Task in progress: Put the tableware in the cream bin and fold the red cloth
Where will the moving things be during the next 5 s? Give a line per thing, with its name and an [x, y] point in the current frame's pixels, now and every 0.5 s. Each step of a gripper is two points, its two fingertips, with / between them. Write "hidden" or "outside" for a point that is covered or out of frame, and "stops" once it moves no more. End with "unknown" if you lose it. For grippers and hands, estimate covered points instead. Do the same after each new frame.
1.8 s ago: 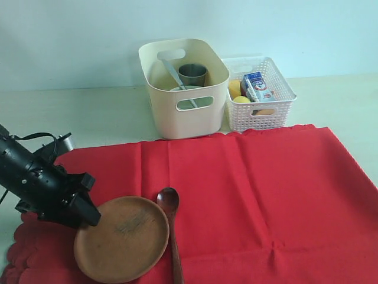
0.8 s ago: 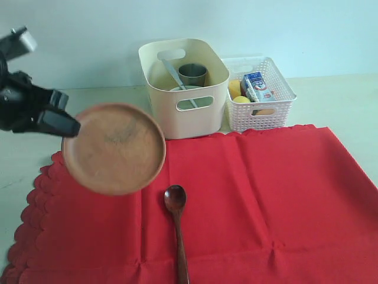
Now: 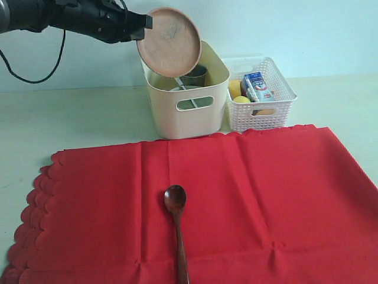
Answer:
brown round plate: [169, 42] [176, 63] [182, 84] [185, 92] stops
dark wooden spoon: [179, 232] [179, 232] [179, 232] [179, 232] [179, 232] [179, 232] [179, 232] [179, 230] [179, 222] [191, 72] [188, 27]
robot's left gripper: [157, 37]/[162, 36] [148, 25]/[178, 21] [128, 93]/[157, 91] [80, 79]/[116, 78] outside outside stops
robot's right gripper: outside outside outside outside outside [243, 191]/[249, 185] [182, 229]/[202, 209] [168, 240]/[192, 221] [180, 239]/[185, 235] [183, 75]/[189, 72] [184, 22]/[188, 21]

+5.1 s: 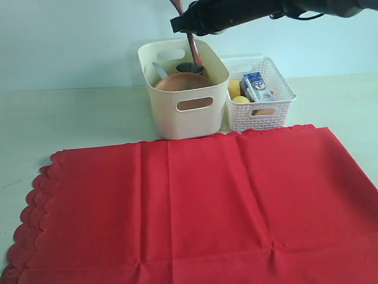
dark wooden spoon: [187, 25] [180, 54] [172, 83] [169, 95] stops
red scalloped cloth: [204, 212] [204, 212] [204, 212] [204, 212] [204, 212] [204, 212] [204, 212] [204, 212] [205, 212] [159, 211] [150, 208]
robot's left gripper: outside outside outside outside outside [10, 215]/[52, 213] [13, 242]/[51, 228] [27, 254]/[67, 238] [62, 242]/[93, 225] [27, 180]/[29, 180] [68, 137]/[70, 136]
robot's right gripper: [180, 29]/[184, 28] [174, 70]/[188, 64] [203, 42]/[215, 36] [281, 27]/[281, 27] outside outside outside outside outside outside outside

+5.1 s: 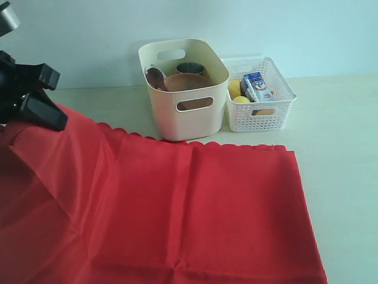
red scalloped cloth: [150, 207] [155, 207] [170, 209] [189, 214] [211, 222] [219, 222] [224, 220] stops
robot's left gripper: [83, 128]/[85, 128] [125, 118]/[126, 118] [168, 128]/[170, 128] [223, 139]/[225, 139] [299, 173]/[302, 174] [285, 194]/[327, 205] [278, 158]/[335, 169] [203, 125]/[250, 137] [148, 161]/[187, 164] [184, 200]/[218, 194] [172, 212]/[205, 212]
robot's right gripper: outside [343, 226]/[343, 226] [296, 242]/[296, 241] [291, 254]/[291, 254] [285, 245]/[285, 245] [277, 244]/[290, 241] [291, 251]/[330, 239] [308, 205]/[351, 191] [275, 207]/[312, 201] stops

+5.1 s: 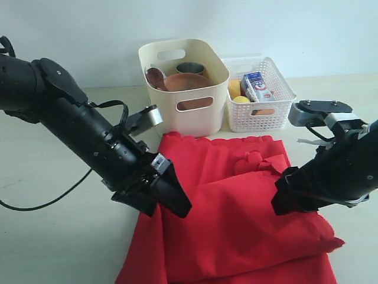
red scalloped cloth: [227, 221] [237, 222] [240, 223] [241, 223] [242, 222] [242, 220] [295, 213] [338, 208] [363, 186] [364, 147] [363, 131]
robot's left gripper: [182, 218]/[211, 218] [199, 239]/[224, 245] [194, 272]/outside outside outside [159, 204]/[186, 218] [151, 176]/[181, 187] [75, 130]/[113, 146] outside/[5, 163] outside outside
robot's right gripper: [275, 209]/[312, 203] [282, 186]/[319, 179] [294, 198]/[332, 195] [292, 179]/[329, 179] [286, 185]/[323, 186] [291, 175]/[293, 175] [361, 166]/[364, 166] outside outside outside outside

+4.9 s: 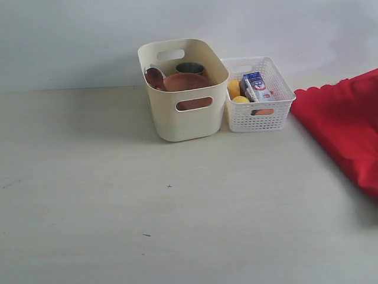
red scalloped cloth: [363, 130] [363, 133] [363, 133] [363, 133] [363, 133] [360, 126] [356, 118] [353, 117] stops
robot's right gripper: outside outside outside outside outside outside [376, 156]/[377, 156] [359, 148]/outside outside outside outside

